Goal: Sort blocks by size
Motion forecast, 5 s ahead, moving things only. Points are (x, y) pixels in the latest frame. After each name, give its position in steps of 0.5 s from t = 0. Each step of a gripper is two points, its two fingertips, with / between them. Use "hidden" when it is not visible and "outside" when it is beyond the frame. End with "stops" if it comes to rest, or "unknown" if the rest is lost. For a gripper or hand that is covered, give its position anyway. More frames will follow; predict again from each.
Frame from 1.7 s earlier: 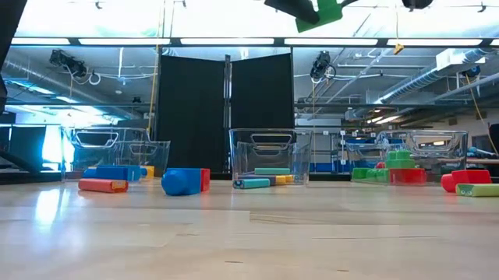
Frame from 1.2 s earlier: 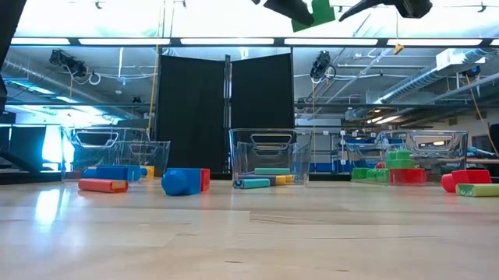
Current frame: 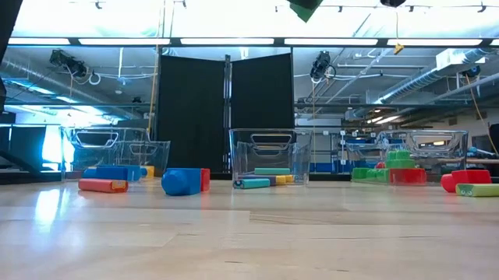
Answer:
green toy block: (306, 5) (310, 6) (324, 23) (352, 96) (367, 174) (366, 180) (366, 180) (366, 180) (368, 181) (368, 105) (369, 95)
robot's left gripper: (310, 2)/(312, 4) (311, 2)/(313, 4) (309, 3)/(311, 5) outside/(314, 1) (295, 26)/(296, 27) (259, 55)/(258, 49) (180, 57)/(178, 45) (153, 54)/(150, 37) (165, 47)/(162, 29) (175, 45)/(176, 33) (175, 47)/(178, 37)
robot's right gripper: outside outside/(324, 7) outside/(321, 7) outside/(317, 9) (333, 26)/(335, 28) (350, 69)/(351, 70) (345, 115)/(350, 116) (341, 160)/(368, 158) (359, 199)/(378, 199) (355, 103)/(367, 108) (367, 95)/(379, 97)

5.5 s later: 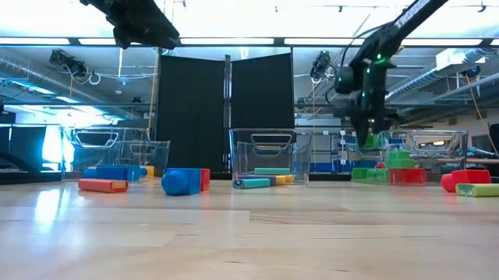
green toy block: (370, 141) (368, 156) (366, 163) stops
robot's left gripper: (175, 47)/(178, 37) (175, 46)/(178, 37) (177, 41)/(183, 33) (157, 64)/(162, 54) (155, 63)/(157, 53) (155, 68)/(154, 57) (159, 85)/(156, 77) (161, 116)/(172, 97) (166, 127)/(193, 117) (174, 148)/(212, 142) (169, 158)/(208, 155)
robot's right gripper: (362, 147)/(374, 148) (358, 161)/(380, 162) (364, 126)/(386, 128) (369, 82)/(388, 89) (361, 74)/(382, 82) (358, 87)/(379, 93) (358, 88)/(378, 94) (357, 89)/(377, 93) (364, 91)/(379, 93) (375, 89)/(381, 91) (378, 88)/(378, 89)

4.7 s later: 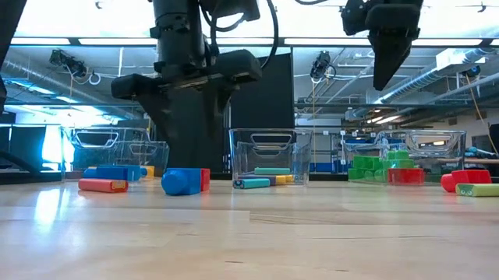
blue toy block: (182, 181) (182, 181) (180, 181) (164, 178) (134, 145) (143, 77) (133, 94) (129, 141) (132, 165) stops
robot's left gripper: (173, 147)/(212, 143) (166, 168)/(206, 168) (166, 185)/(194, 188) (158, 188)/(177, 190) (125, 159)/(148, 160) (146, 76)/(158, 78) (126, 96)/(135, 96) (133, 150)/(143, 149) (131, 164)/(141, 164) stops
robot's right gripper: (377, 88)/(380, 90) (377, 88)/(377, 89) (373, 87)/(373, 89) (370, 86)/(371, 88) (356, 80)/(358, 85) (344, 75)/(348, 81) (322, 64)/(330, 74) (310, 63)/(323, 75) stops

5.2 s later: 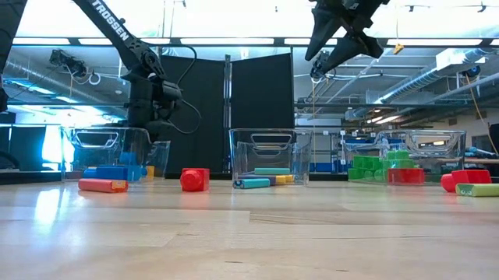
blue toy block: (132, 165) (133, 166) (137, 170) stops
robot's left gripper: (131, 163)/(140, 164) (131, 163)/(145, 164) (130, 131)/(145, 131) (125, 99)/(143, 93) (84, 76)/(101, 58) (34, 62)/(69, 37) outside outside outside outside outside
robot's right gripper: (308, 60)/(322, 73) (308, 60)/(322, 73) (308, 60)/(322, 73) (310, 59)/(321, 72) (316, 53)/(322, 66) (329, 59)/(332, 70) (331, 59)/(333, 71) (326, 57)/(332, 70) stops

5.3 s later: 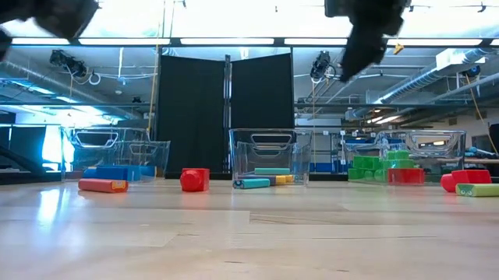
blue toy block: hidden (91, 75) (114, 115) (122, 140) (126, 158) stops
robot's left gripper: outside (91, 79)/(98, 73) (123, 117)/(128, 116) (128, 152)/(136, 152) (129, 155)/(136, 156) (132, 151)/(141, 152) (142, 119)/(152, 118) (168, 86)/(178, 78) (169, 60)/(177, 46) (170, 47)/(180, 29) (184, 61)/(189, 43)
robot's right gripper: (343, 68)/(343, 81) (361, 109)/(361, 123) (322, 97)/(332, 115) (318, 90)/(328, 109) (314, 86)/(325, 107) (314, 87)/(325, 106) (318, 87)/(331, 109) (403, 118)/(413, 129) (414, 76)/(421, 90) (402, 82)/(414, 98) (416, 84)/(431, 101)

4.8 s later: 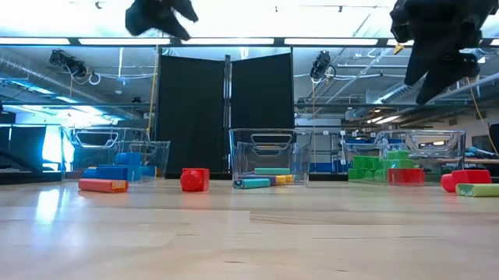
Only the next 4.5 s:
red toy block: (466, 181) (466, 181) (466, 181) (466, 181) (466, 181) (466, 181) (465, 181) (462, 182) (425, 170) (342, 180)
robot's left gripper: (188, 39)/(195, 21) (164, 68)/(165, 49) (153, 61)/(151, 40) stops
robot's right gripper: (407, 86)/(420, 103) (456, 98)/(469, 98) (477, 110)/(491, 103) (481, 134)/(478, 128) outside/(476, 155) (493, 169)/(464, 160) (489, 192)/(450, 175) (484, 196)/(462, 188) (452, 148)/(448, 146) (405, 95)/(406, 96)

